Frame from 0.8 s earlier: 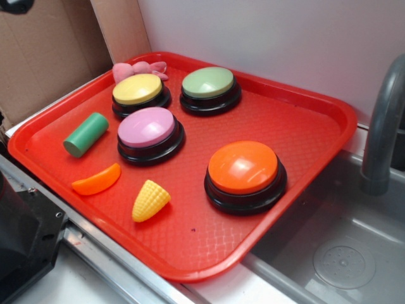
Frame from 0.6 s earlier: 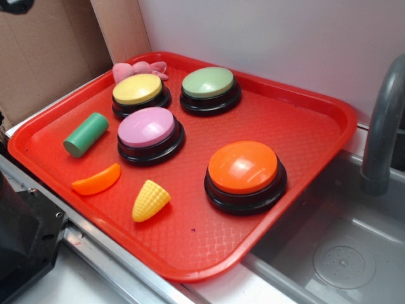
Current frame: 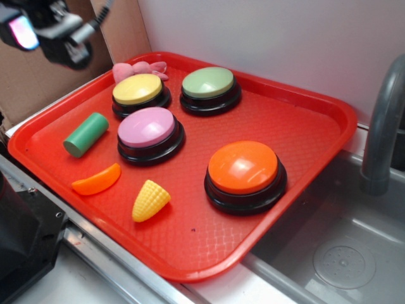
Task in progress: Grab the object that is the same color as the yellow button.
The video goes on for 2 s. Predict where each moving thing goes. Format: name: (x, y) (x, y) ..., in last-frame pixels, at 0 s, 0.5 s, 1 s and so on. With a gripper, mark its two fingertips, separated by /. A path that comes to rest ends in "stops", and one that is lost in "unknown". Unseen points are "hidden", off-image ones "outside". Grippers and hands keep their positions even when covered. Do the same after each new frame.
yellow toy corn: (151, 200) (150, 200) (150, 201) (147, 200) (141, 157)
robot's right gripper: (43, 53)/(83, 65) (107, 127)/(151, 143) (134, 177)/(174, 196) (142, 194)/(179, 213) (139, 160)/(171, 176)

